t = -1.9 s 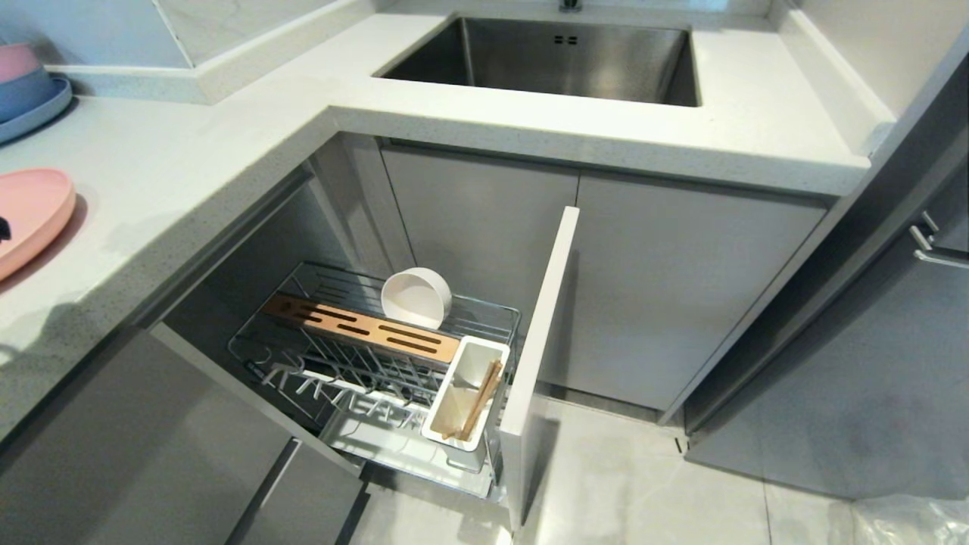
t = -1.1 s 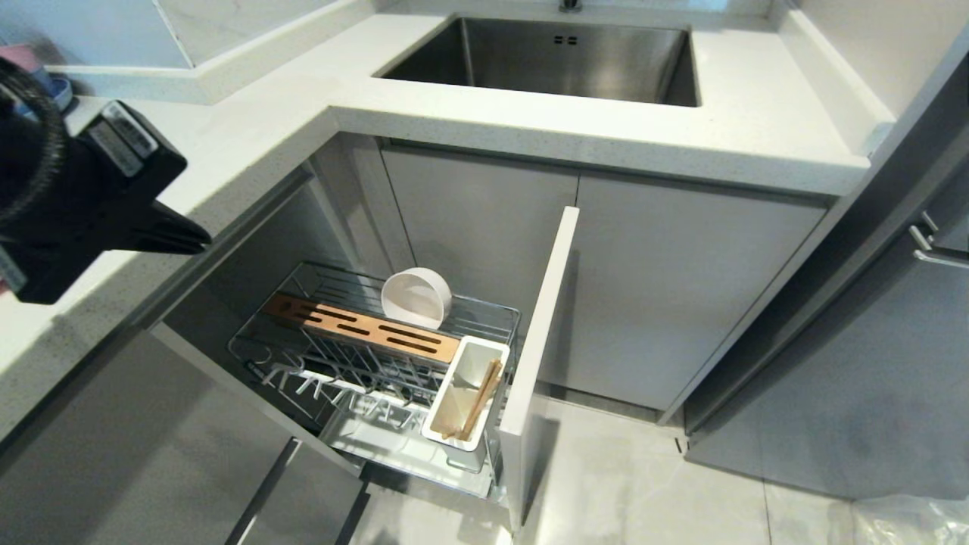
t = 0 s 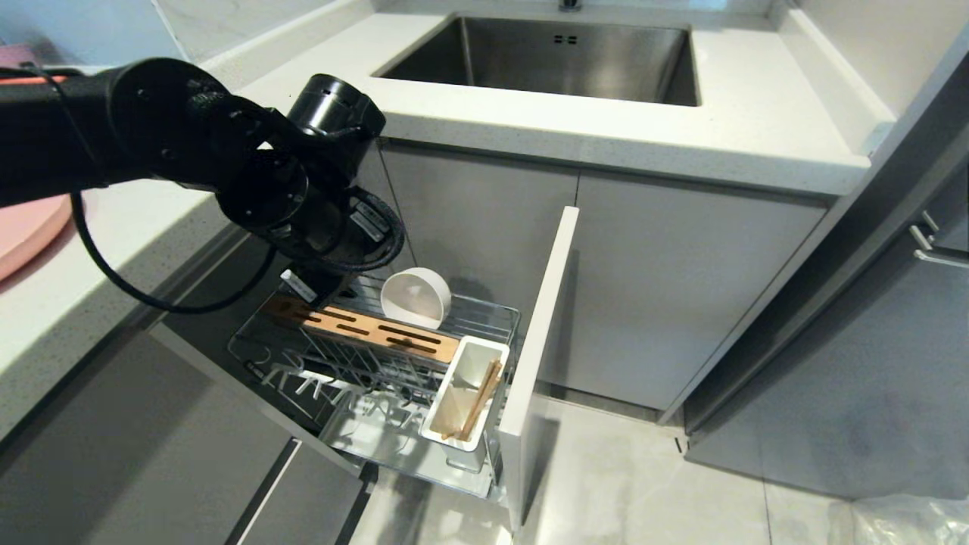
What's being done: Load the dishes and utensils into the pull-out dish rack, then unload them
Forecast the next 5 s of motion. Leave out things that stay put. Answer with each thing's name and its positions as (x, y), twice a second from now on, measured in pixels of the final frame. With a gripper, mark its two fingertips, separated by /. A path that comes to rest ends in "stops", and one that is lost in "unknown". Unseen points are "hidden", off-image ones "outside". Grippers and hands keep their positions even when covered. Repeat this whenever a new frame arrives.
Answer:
white bowl: (416, 300) (416, 300) (416, 300) (416, 300) (416, 300) (416, 300) (408, 300) (397, 295) (391, 279) (371, 239) (251, 168)
robot's left gripper: (349, 285)/(380, 258) (375, 301)/(420, 259) (391, 300)/(435, 255) (399, 296)/(442, 251) (396, 301)/(439, 256) (401, 299)/(435, 264) (420, 280)/(421, 279) (419, 274)/(421, 272) (420, 249)/(421, 248) (414, 213)/(415, 212) (310, 112)/(312, 111)

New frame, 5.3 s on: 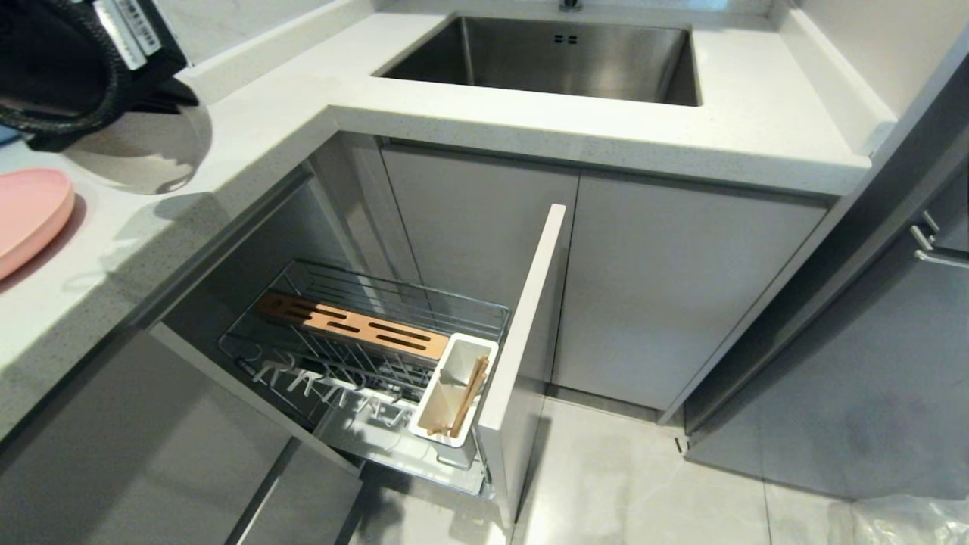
robot's left gripper: (187, 95)/(188, 95) outside outside outside outside outside outside outside outside outside outside

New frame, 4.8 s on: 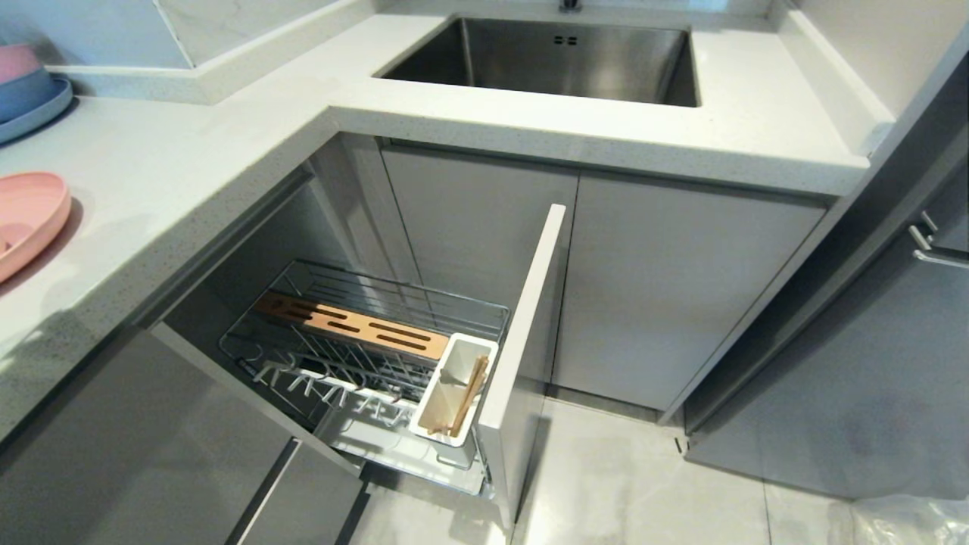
robot's left gripper: outside (161, 217)/(163, 216) (337, 312)/(339, 311) (394, 358)/(396, 357) (413, 385)/(414, 384) (417, 401)/(420, 399) (395, 418)/(445, 395) (392, 437)/(459, 404) (394, 461)/(468, 423) (396, 472)/(472, 432) (398, 474)/(474, 434)

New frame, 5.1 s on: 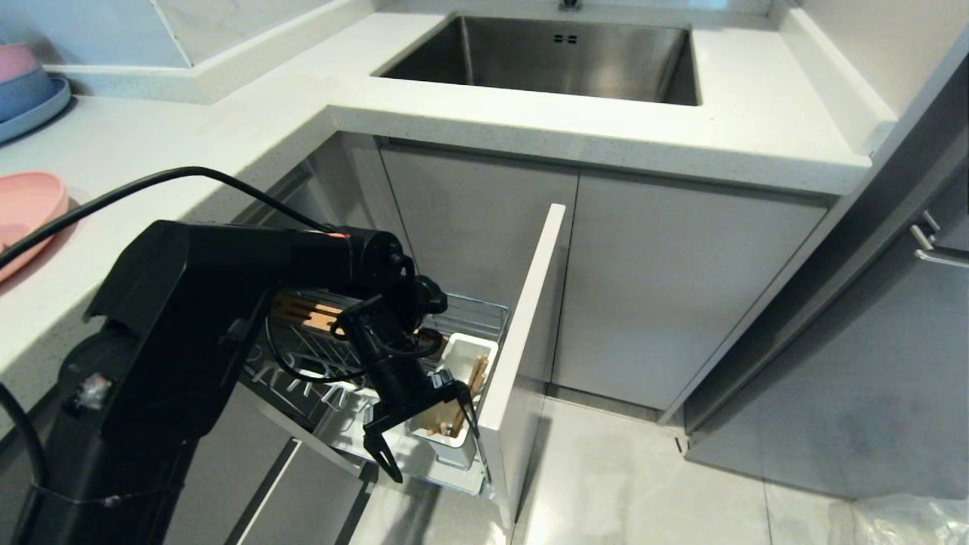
pair of wooden chopsticks: (466, 398) (465, 400) (447, 421) (438, 410) (430, 400) (416, 383) (353, 347) (264, 303) (126, 132) hidden hidden
robot's left gripper: (398, 475)/(474, 434) (418, 464)/(458, 442) (436, 455)/(442, 451) (434, 439)/(440, 435) (430, 417)/(437, 412) (426, 400)/(432, 395) (397, 392)/(404, 386) (326, 362)/(334, 352) (77, 214)/(76, 199) outside outside/(0, 141)

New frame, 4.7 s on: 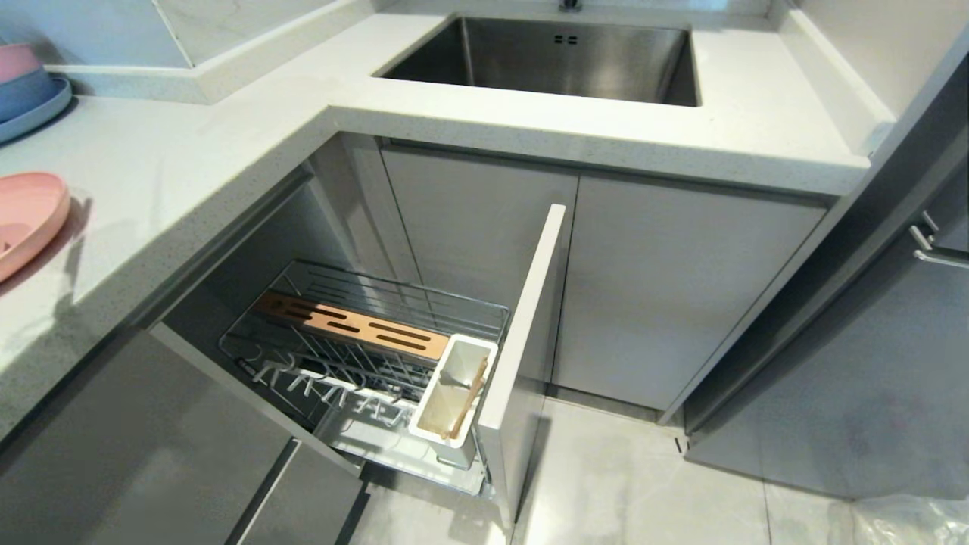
pair of wooden chopsticks: hidden hidden hidden hidden (0, 198) (0, 208) (0, 216) stops
robot's left gripper: outside (22, 159)/(30, 151) (36, 152)/(42, 145) (20, 171)/(27, 164) (9, 191)/(15, 184) (12, 201)/(19, 195) (20, 216)/(27, 210) (18, 221)/(24, 214) (0, 239)/(41, 196) outside/(55, 172) outside/(47, 140)

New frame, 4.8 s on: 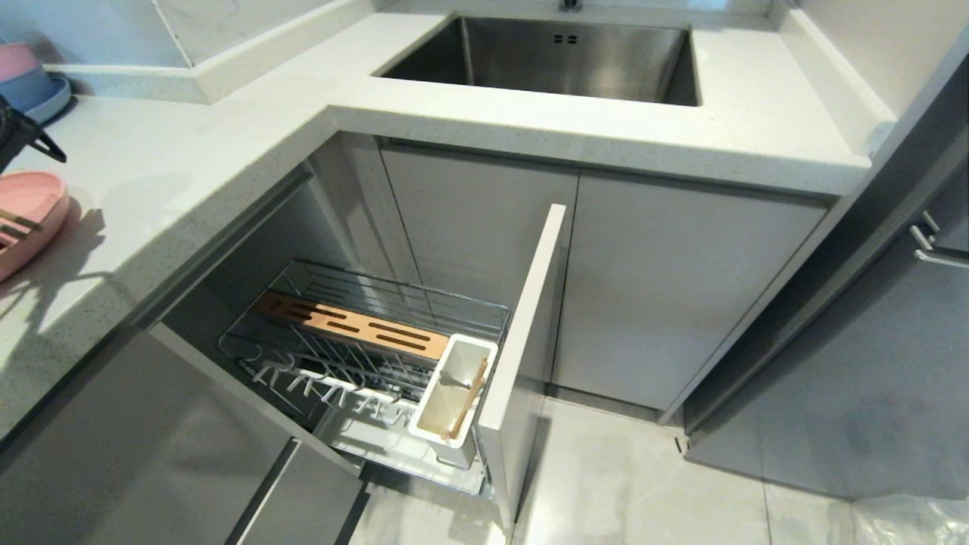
robot's left gripper: outside/(58, 156) outside outside outside (218, 231)/(220, 230) (351, 296)/(353, 295) (398, 332)/(400, 332) (400, 361)/(438, 350) (405, 375)/(465, 356) (414, 379)/(477, 355) (418, 379)/(482, 353)

